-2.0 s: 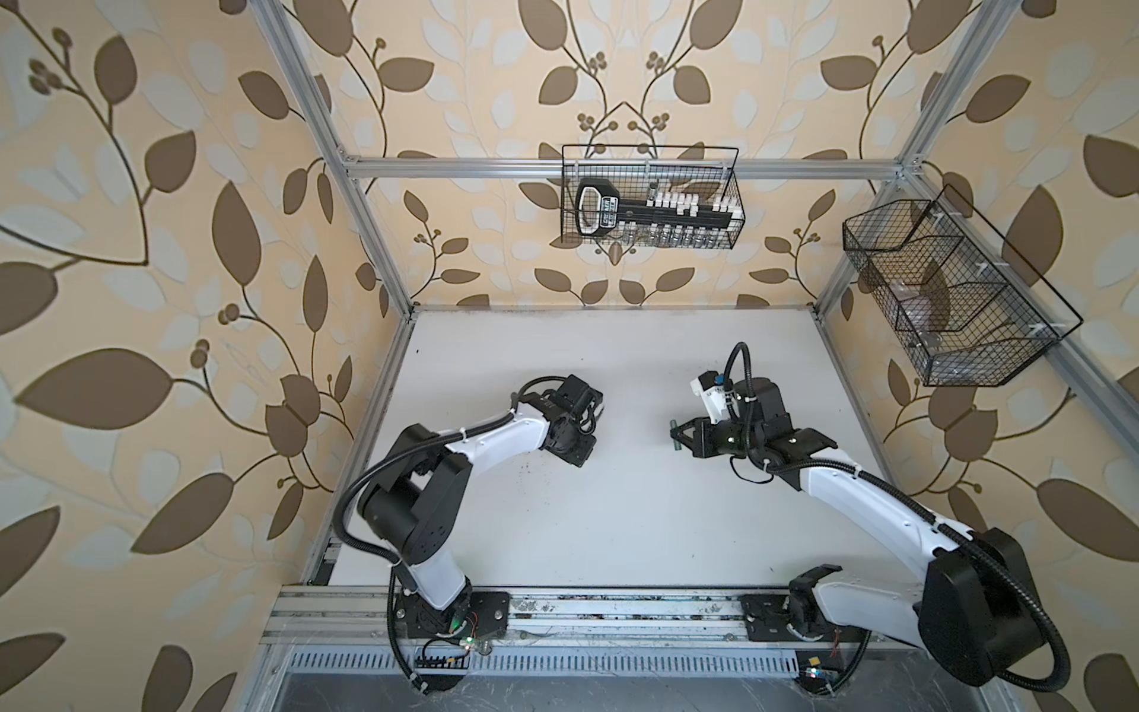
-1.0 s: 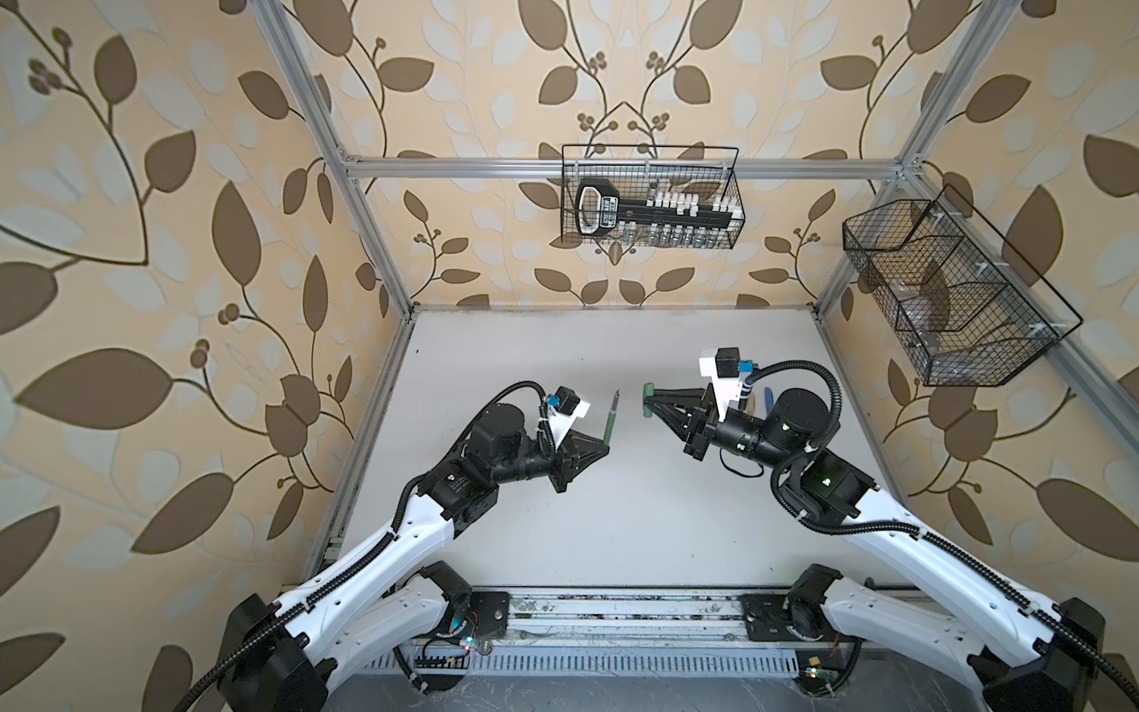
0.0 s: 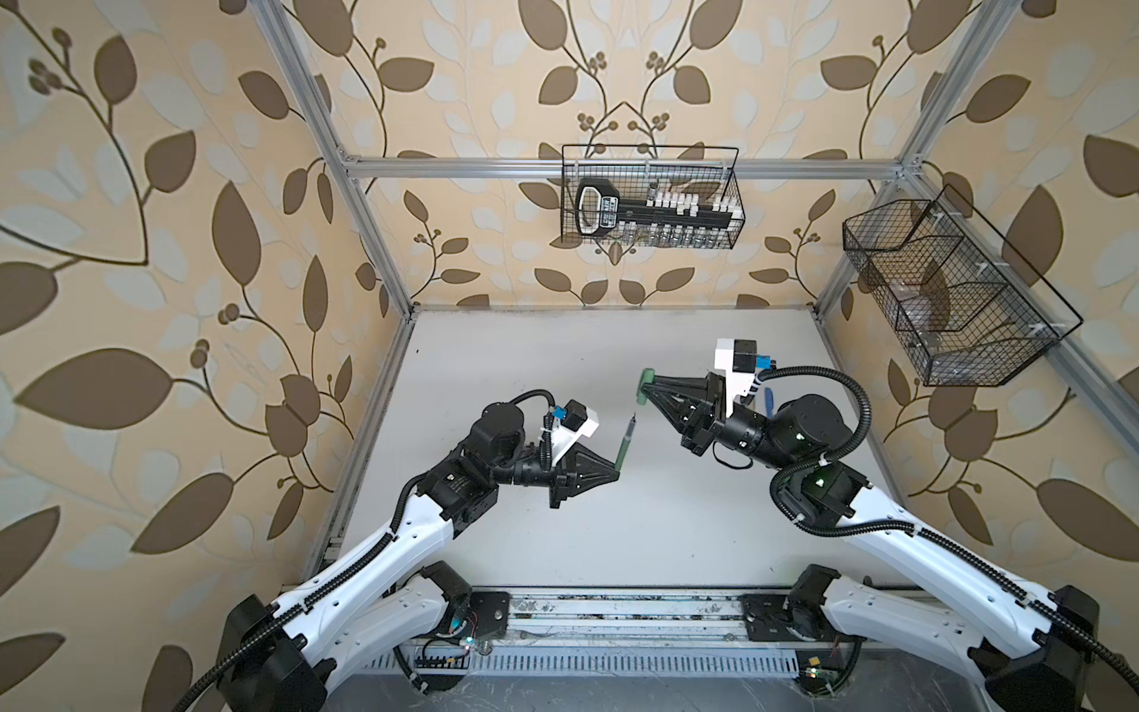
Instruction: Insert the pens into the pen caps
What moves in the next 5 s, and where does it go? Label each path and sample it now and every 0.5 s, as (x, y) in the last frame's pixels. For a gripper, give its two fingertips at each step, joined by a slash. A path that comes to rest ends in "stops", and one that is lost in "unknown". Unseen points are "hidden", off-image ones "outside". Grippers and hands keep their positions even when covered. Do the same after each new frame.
green pen cap: (644, 386) (637, 381) (632, 386) (629, 388) (634, 387) (634, 391) (632, 396) (630, 401) stops
robot's right gripper: (644, 385)/(645, 382) (637, 379)/(638, 376) (631, 384)/(632, 381) (626, 387)/(627, 385) (636, 384)/(636, 382) (631, 390)/(632, 388) (629, 395)/(630, 393) (630, 400)/(630, 398) (623, 408)/(624, 405) (629, 414)/(636, 397) (614, 422)/(619, 405)

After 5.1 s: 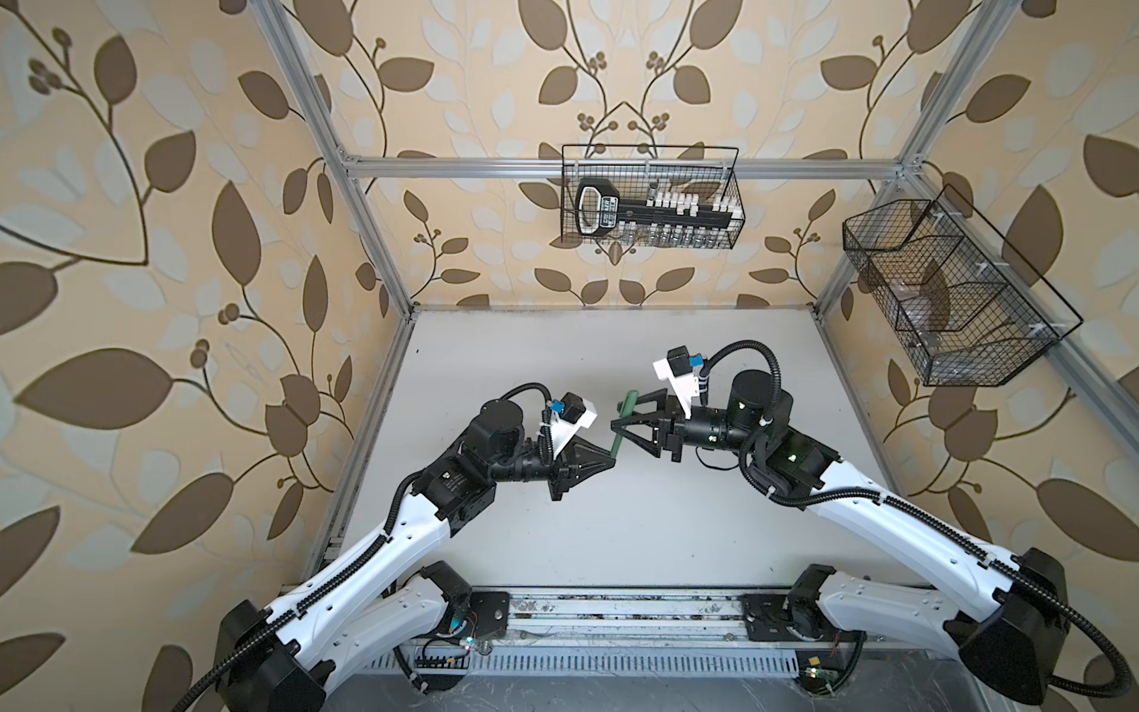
green pen: (621, 431) (621, 429) (638, 415) (641, 414) (644, 409) (643, 409) (641, 408) (641, 411) stops
green pen cap: (628, 406) (628, 404) (652, 385) (657, 387) (660, 384) (659, 384) (657, 382) (657, 386) (655, 393) stops
robot's left gripper: (612, 458)/(614, 461) (612, 458)/(613, 461) (611, 419)/(631, 452) (626, 431)/(637, 447) (630, 432)/(636, 442) (631, 435)/(634, 438) (631, 438)/(633, 441) (626, 441)/(628, 443) stops
robot's right gripper: (612, 424)/(618, 408) (611, 421)/(612, 419) (633, 402)/(634, 400) (639, 401)/(640, 399) (640, 396)/(641, 395) (638, 396)/(639, 395) (640, 403)/(642, 401) (668, 403)/(677, 393) (665, 391)/(674, 383) (652, 386)/(660, 380) (648, 385)/(651, 381)

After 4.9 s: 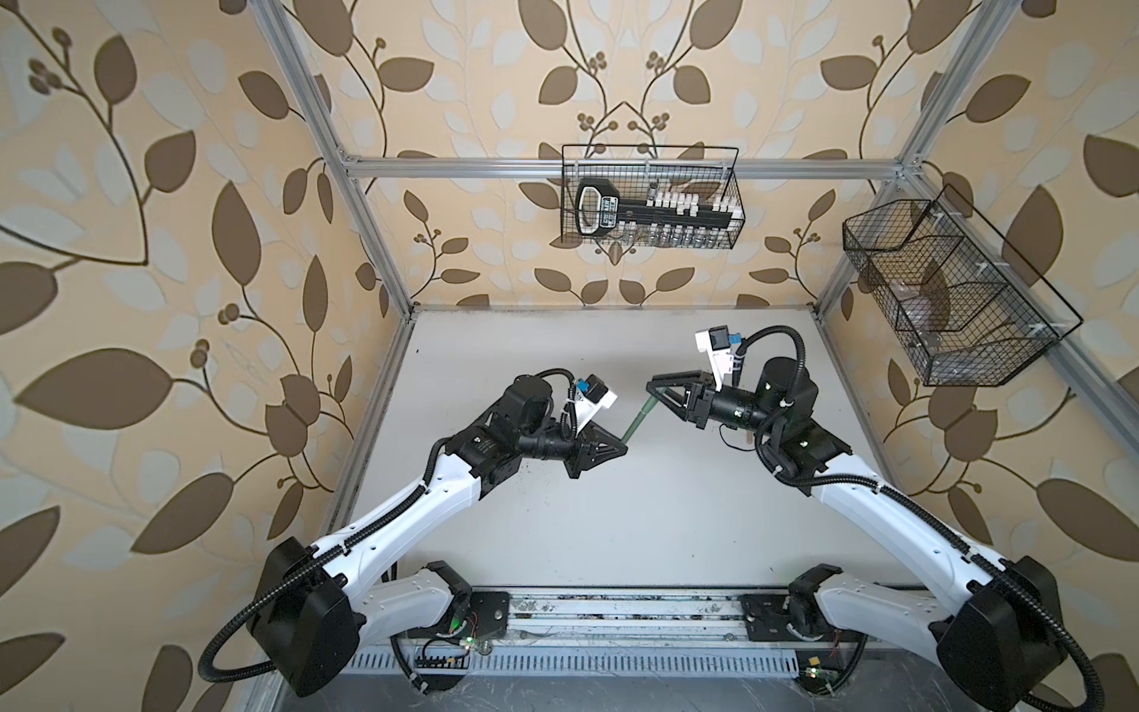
green pen: (637, 418) (635, 416) (635, 410) (634, 402) (632, 395) (632, 388) (633, 380) (617, 413) (631, 433) (639, 417) (635, 414)
green pen cap: (651, 399) (648, 397) (645, 390) (644, 384) (643, 377) (643, 372) (644, 365) (633, 395) (643, 412) (650, 397) (647, 393)
robot's left gripper: (623, 446)/(625, 449) (620, 441)/(623, 444) (626, 433)/(628, 435) (625, 425)/(627, 428) (620, 416)/(623, 418) (617, 407)/(619, 409) (617, 397)/(619, 399) (613, 362)/(625, 370) (614, 400)/(626, 407) (626, 433)/(636, 440) (624, 436)/(633, 441)
robot's right gripper: (648, 385)/(653, 380) (644, 383)/(645, 381) (640, 375)/(642, 373) (640, 371)/(643, 370) (639, 365)/(641, 365) (639, 362)/(641, 362) (640, 355)/(642, 355) (631, 385)/(633, 384) (643, 396)/(645, 396) (647, 384)/(649, 384) (647, 376)/(648, 376)

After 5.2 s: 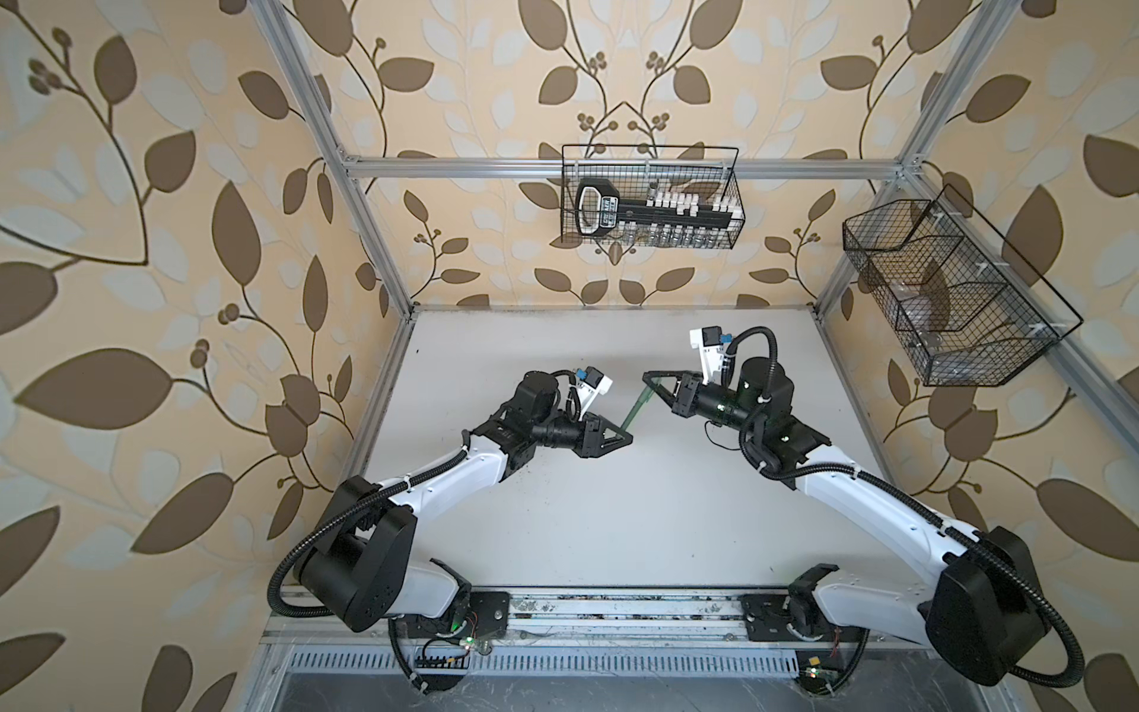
green pen: (634, 413) (634, 413) (634, 412) (635, 410) (633, 399) (630, 387) (631, 377) (625, 386) (625, 393) (637, 401) (674, 412)
green pen cap: (646, 392) (644, 392) (644, 392) (644, 389) (646, 383) (647, 377) (649, 370) (639, 374) (641, 385) (657, 400) (692, 414)
robot's left gripper: (626, 436)/(632, 439) (625, 435)/(633, 440) (626, 436)/(632, 439) (627, 434)/(630, 435) (626, 421)/(628, 423) (620, 404)/(623, 405) (622, 386)/(625, 388) (619, 404)/(622, 406) (613, 406)/(622, 410) (605, 391)/(632, 405) (574, 403)/(608, 414)
robot's right gripper: (645, 376)/(647, 376) (642, 379)/(644, 379) (642, 377)/(645, 377) (643, 374)/(645, 374) (648, 373)/(650, 372) (650, 369)/(653, 369) (652, 365)/(655, 366) (633, 372)/(637, 371) (629, 380)/(632, 379) (660, 390)/(663, 389) (690, 419)/(693, 419)

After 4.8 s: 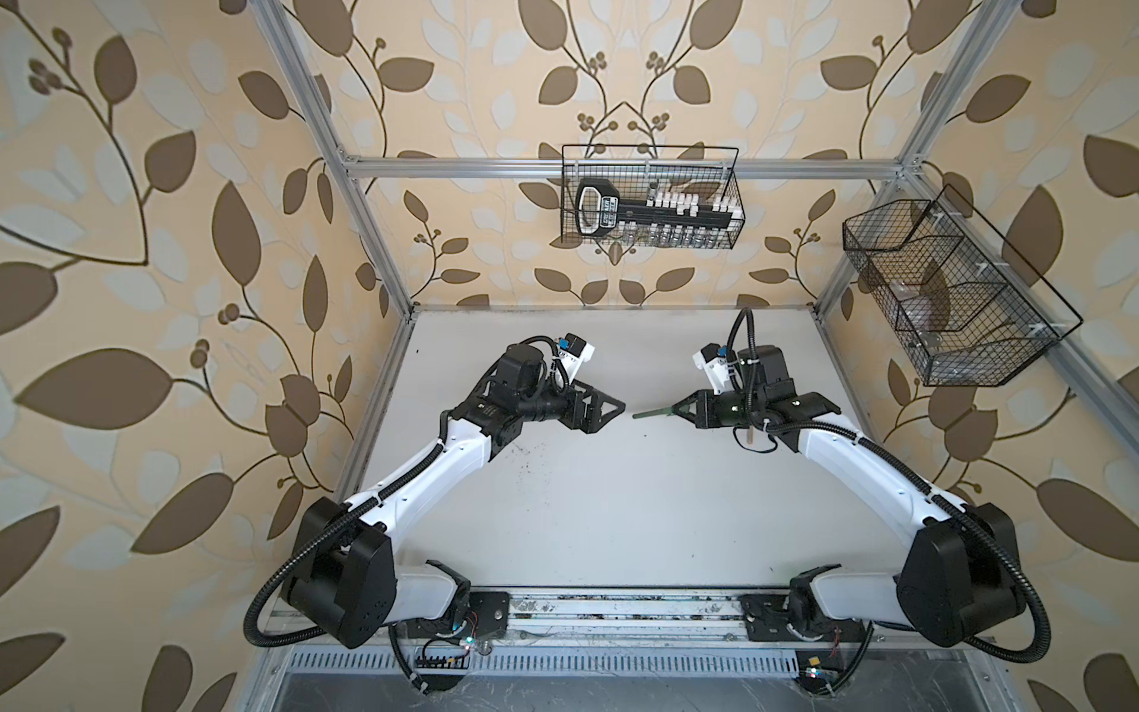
green pen: (653, 413) (699, 410) (724, 404) (676, 438) (647, 453) (642, 452) (640, 454) (646, 451) (662, 434) (710, 420) (715, 415)
green pen cap: (673, 411) (716, 415) (739, 408) (695, 433) (667, 444) (661, 442) (660, 442) (663, 434) (673, 409) (710, 397) (712, 395)
robot's left gripper: (593, 391)/(622, 406) (546, 408)/(586, 416) (534, 419)/(575, 426) (586, 427)/(619, 447) (623, 431)/(643, 456) (637, 453)/(648, 469) (637, 459)/(646, 470) (647, 463)/(649, 467) (666, 439)/(669, 440) (713, 422)/(717, 422) (714, 419)/(725, 416)
robot's right gripper: (675, 408)/(677, 408) (720, 411)/(724, 411) (730, 405)/(733, 405) (694, 424)/(697, 424) (667, 442)/(669, 441) (660, 442)/(661, 441) (661, 439)/(663, 438) (664, 436)/(666, 436) (734, 384)/(750, 387) (737, 411)/(755, 416) (743, 415)/(759, 420)

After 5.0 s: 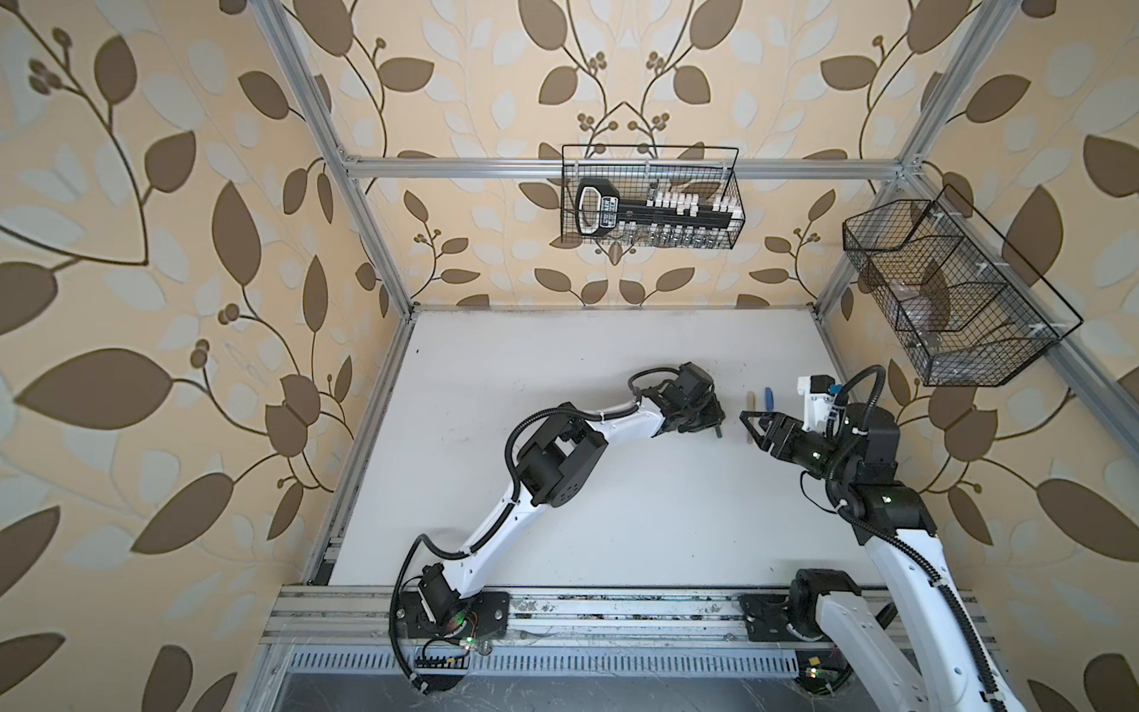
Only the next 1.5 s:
robot's left gripper: (714, 419)/(725, 416) (694, 420)/(720, 416) (522, 381)/(569, 378) (425, 436)/(470, 424)
robot's right gripper: (743, 415)/(759, 420) (748, 412)/(765, 418) (775, 412)/(803, 422) (759, 429)/(797, 434)

